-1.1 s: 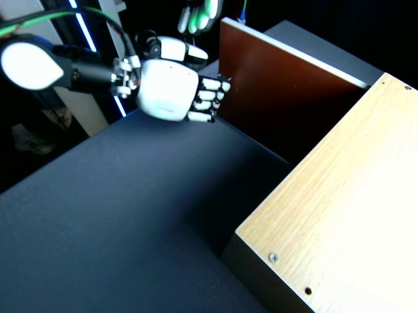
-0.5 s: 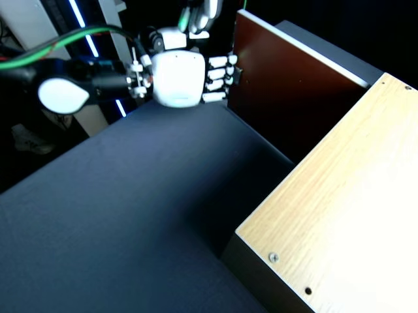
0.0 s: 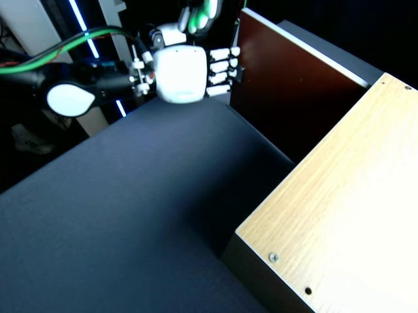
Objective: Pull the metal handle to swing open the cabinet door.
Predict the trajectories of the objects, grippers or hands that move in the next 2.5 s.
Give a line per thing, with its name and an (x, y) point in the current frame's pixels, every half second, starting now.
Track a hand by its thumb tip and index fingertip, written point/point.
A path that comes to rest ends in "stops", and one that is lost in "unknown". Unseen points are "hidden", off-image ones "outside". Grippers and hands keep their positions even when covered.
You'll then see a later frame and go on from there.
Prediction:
left robot hand: (206, 29)/(238, 52) (204, 44)/(237, 67) (203, 60)/(235, 83) (189, 98)/(222, 123) (180, 114)/(214, 140) (173, 118)/(211, 139)

